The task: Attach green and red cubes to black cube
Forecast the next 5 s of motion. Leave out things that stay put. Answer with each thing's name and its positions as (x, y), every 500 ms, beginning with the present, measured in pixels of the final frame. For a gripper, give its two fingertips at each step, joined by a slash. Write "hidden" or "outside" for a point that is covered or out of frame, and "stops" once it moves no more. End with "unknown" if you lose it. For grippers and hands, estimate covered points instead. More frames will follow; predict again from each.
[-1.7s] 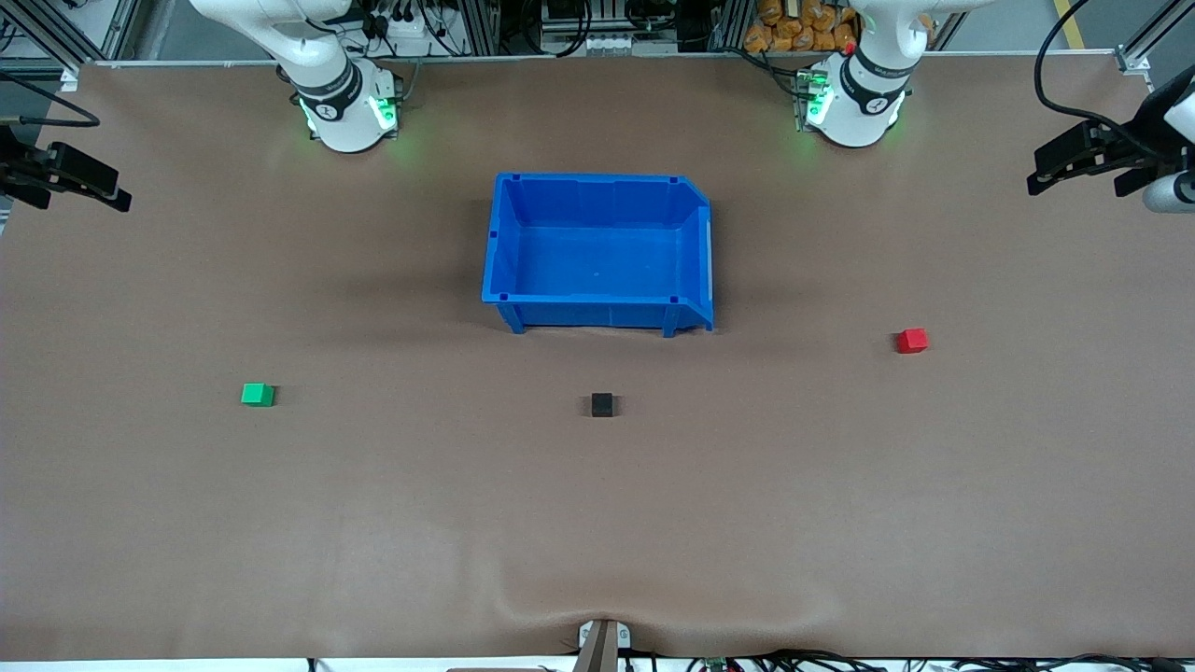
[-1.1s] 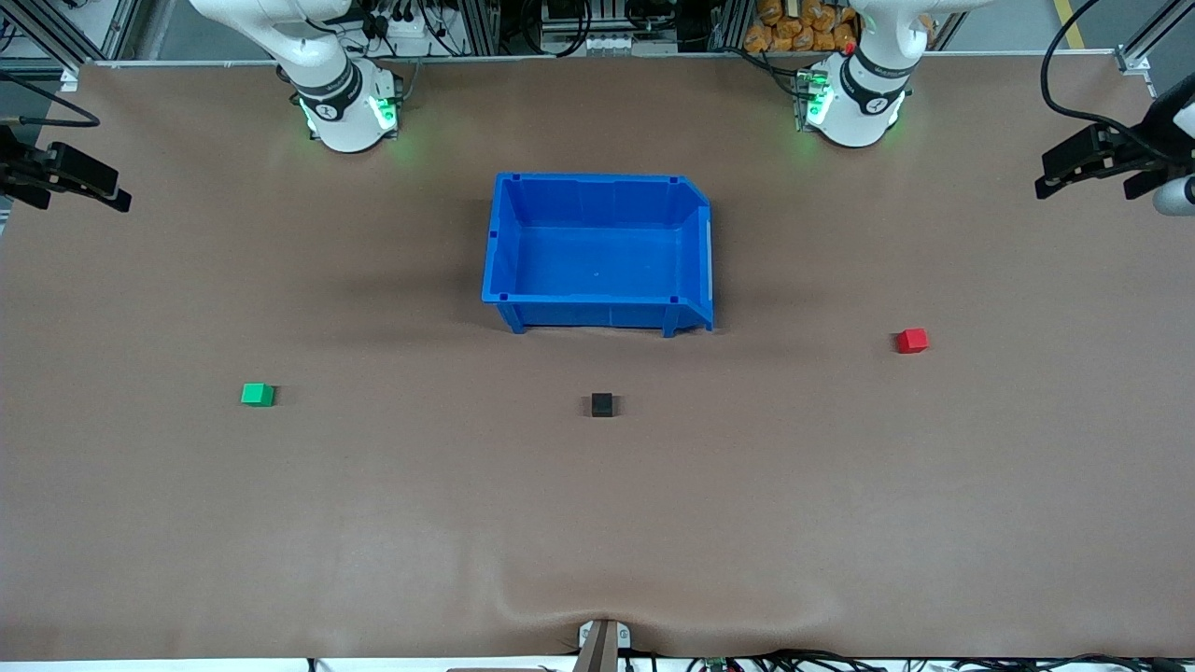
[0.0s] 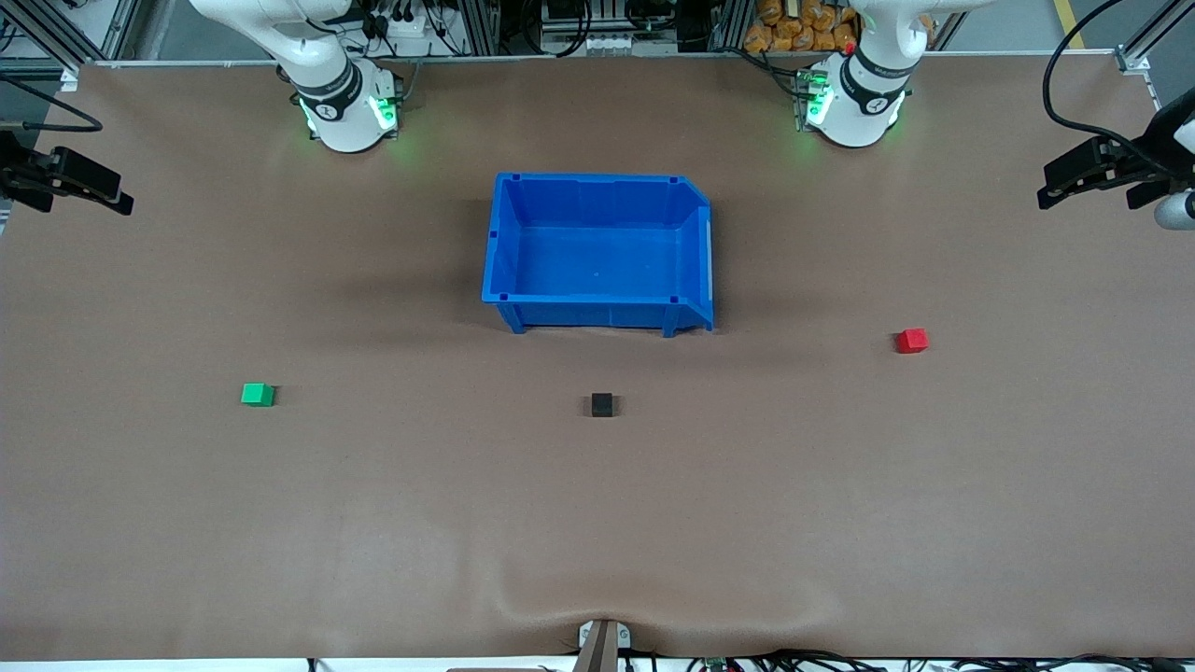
robot's left gripper: (1048, 208)/(1133, 207) (1068, 206)/(1154, 204) (1071, 201)/(1157, 200) (1041, 203)/(1125, 203) (1027, 215)/(1108, 216) (1000, 240)/(1074, 240) (973, 271)/(1041, 270) (955, 282)/(1019, 281) (943, 300)/(1002, 298) (928, 310)/(984, 308) (921, 322)/(975, 320)
robot's right gripper: (54, 205)/(128, 207) (54, 205)/(128, 207) (54, 205)/(128, 207) (55, 206)/(129, 208) (56, 207)/(129, 209) (59, 215)/(132, 218) (106, 286)/(172, 289) (150, 326)/(211, 329) (184, 365)/(240, 368) (196, 402)/(249, 397) (214, 397)/(264, 392)

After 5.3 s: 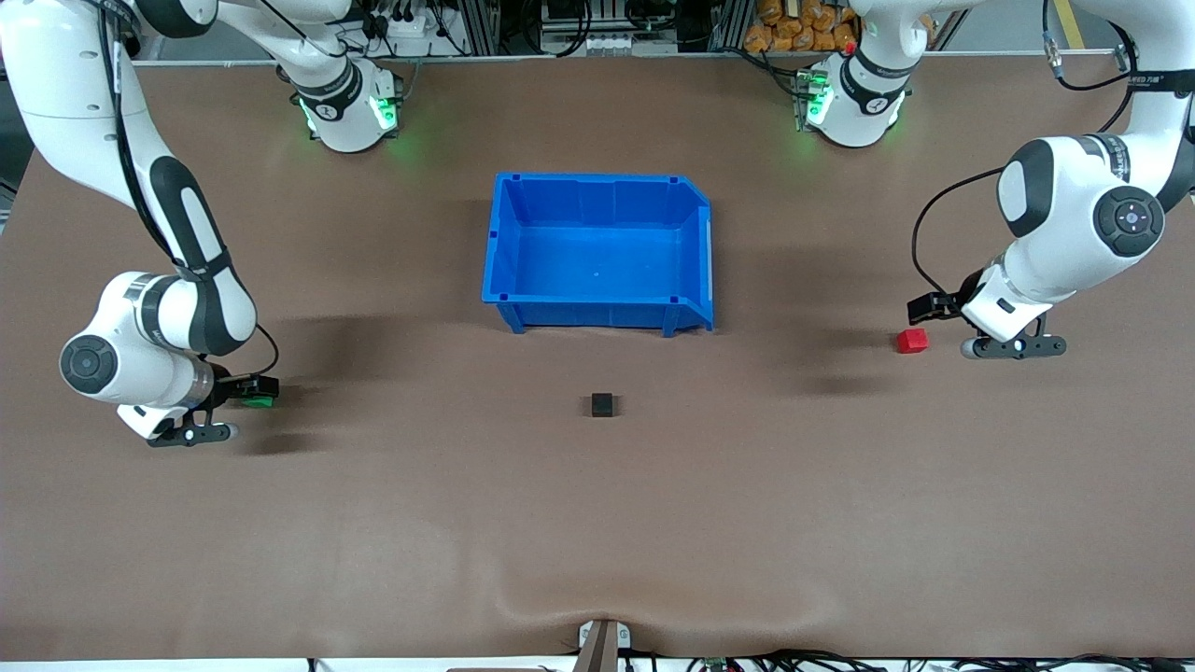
green cube: (258, 394) (258, 394) (258, 394) (258, 395) (259, 405) (261, 424) (289, 435) (342, 433) hidden hidden hidden
red cube: (911, 340) (911, 340) (911, 340) (911, 340) (911, 340) (911, 340) (913, 341) (907, 351) (882, 370) (849, 391) (812, 404)
robot's left gripper: (917, 324)/(971, 322) (909, 332)/(961, 330) (901, 347)/(949, 344) (912, 349)/(956, 345) (909, 350)/(950, 346) (904, 352)/(936, 349) (910, 352)/(929, 351) (913, 362)/(932, 357) (882, 379)/(898, 368) (853, 402)/(866, 387) (817, 416)/(826, 398)
robot's right gripper: (223, 396)/(272, 392) (234, 394)/(281, 391) (238, 391)/(281, 388) (252, 390)/(271, 388) (250, 400)/(270, 396) (259, 424)/(278, 414) (283, 443)/(301, 426) (370, 439)/(380, 417) (447, 440)/(452, 417) (498, 436)/(500, 414) (532, 429)/(534, 408)

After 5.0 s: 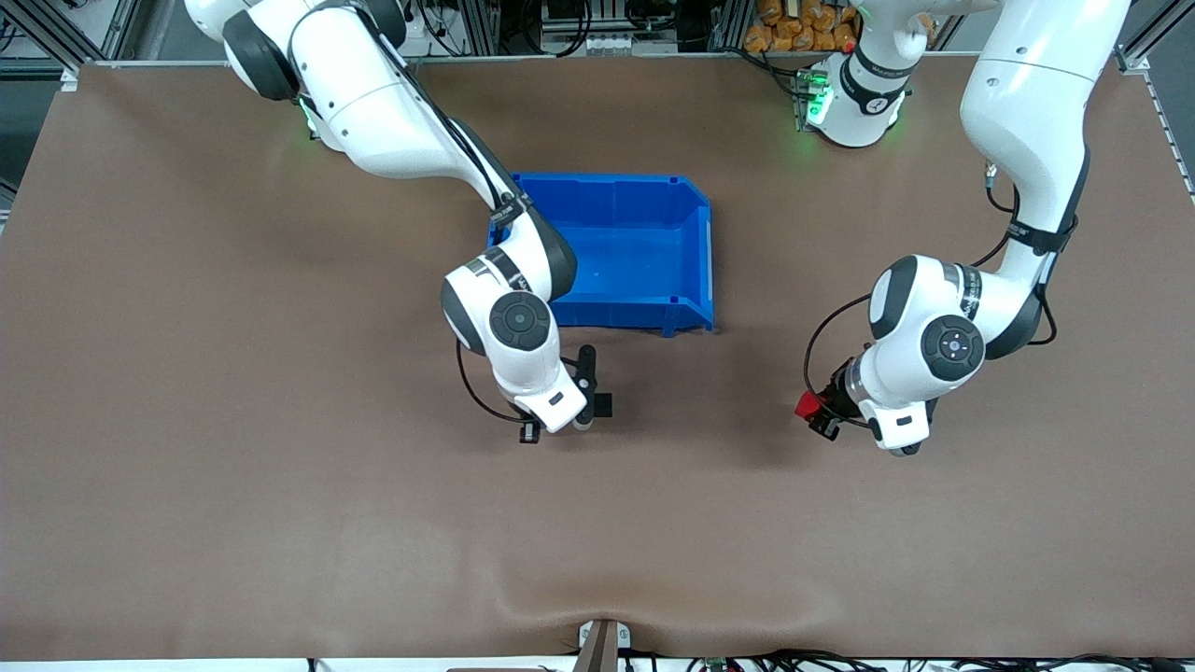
red cube: (809, 405) (773, 409) (742, 401) (721, 399) (716, 398) (711, 399) (707, 401) (702, 404) (677, 407) (652, 411) (629, 414)
robot's left gripper: (816, 417)/(825, 399) (782, 419)/(788, 399) (750, 409)/(755, 390) (729, 408)/(736, 388) (724, 406)/(730, 387) (719, 405)/(726, 385) (718, 416)/(724, 396) (712, 412)/(719, 393) (698, 410)/(703, 390) (661, 425)/(664, 404) (641, 422)/(641, 401)
robot's right gripper: (535, 429)/(536, 408) (558, 421)/(560, 401) (563, 415)/(565, 395) (566, 414)/(567, 394) (575, 418)/(576, 397) (579, 430)/(583, 384) (561, 411)/(567, 362) (471, 446)/(493, 391) (310, 459)/(354, 403) (174, 431)/(231, 380) (104, 370)/(171, 325)

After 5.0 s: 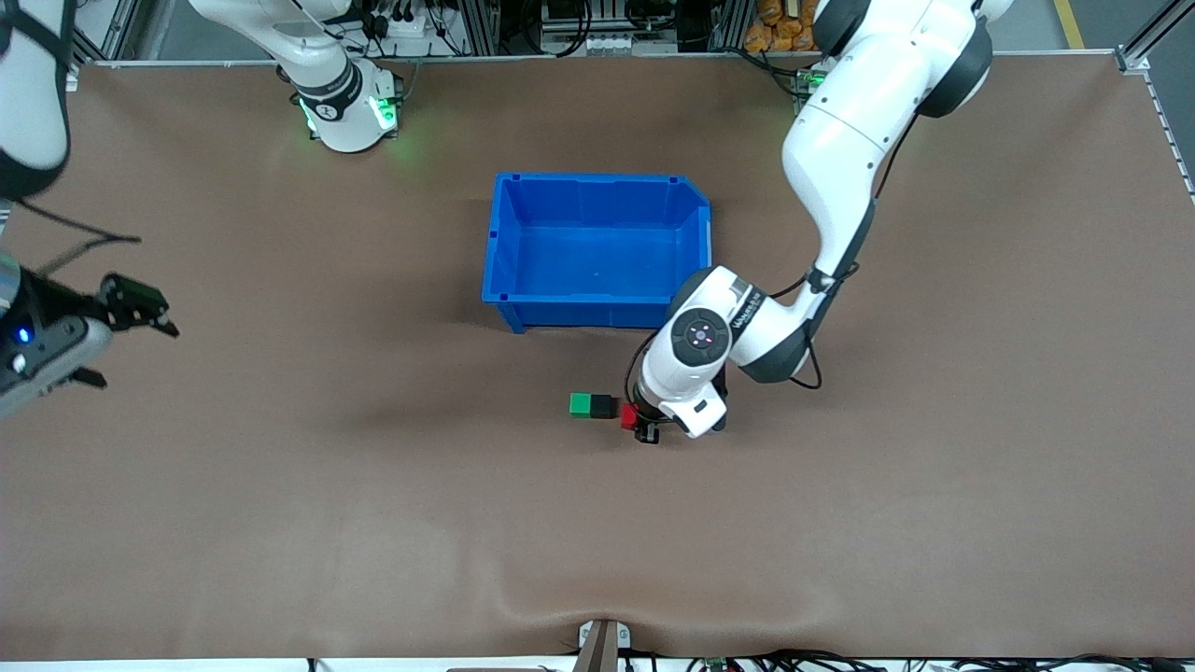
robot's left gripper: (641, 422)/(642, 402) (636, 419)/(637, 399) (628, 413)/(629, 393) (630, 412)/(630, 391) (646, 425)/(650, 376) (698, 446)/(708, 391) (776, 426)/(799, 371) (839, 404)/(873, 354) (885, 379)/(929, 335) (958, 358)/(1010, 319) (981, 355)/(1039, 323)
robot's right gripper: (105, 377)/(172, 330) (81, 277)/(155, 254) (63, 234)/(138, 230) (57, 233)/(133, 231) (51, 234)/(128, 233) (60, 235)/(136, 233) (44, 223)/(120, 223) (49, 223)/(125, 223) (45, 237)/(122, 237) stops

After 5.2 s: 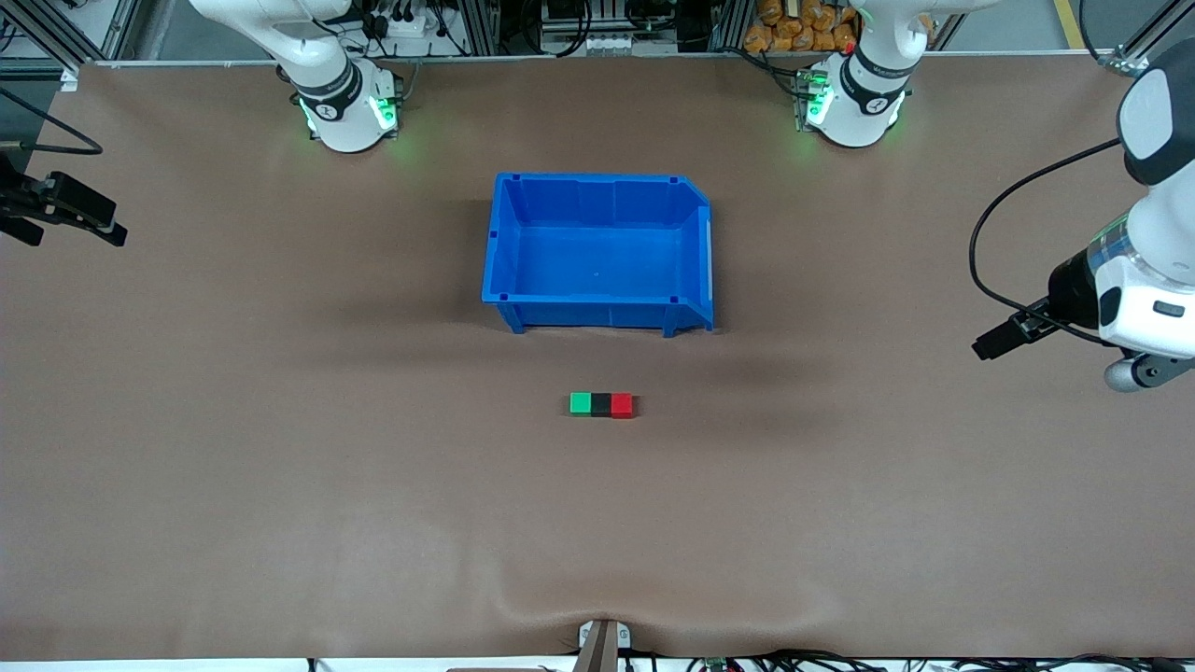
robot's left gripper: (988, 353)/(1048, 322) (1011, 332)/(1075, 304) (1033, 293)/(1104, 270) (1035, 265)/(1110, 244) (1013, 225)/(1088, 209) (1007, 221)/(1082, 205) (1002, 217)/(1077, 201) (1003, 212)/(1077, 196) (1006, 196)/(1085, 181) (1009, 195)/(1092, 189) (1002, 213)/(1083, 211)

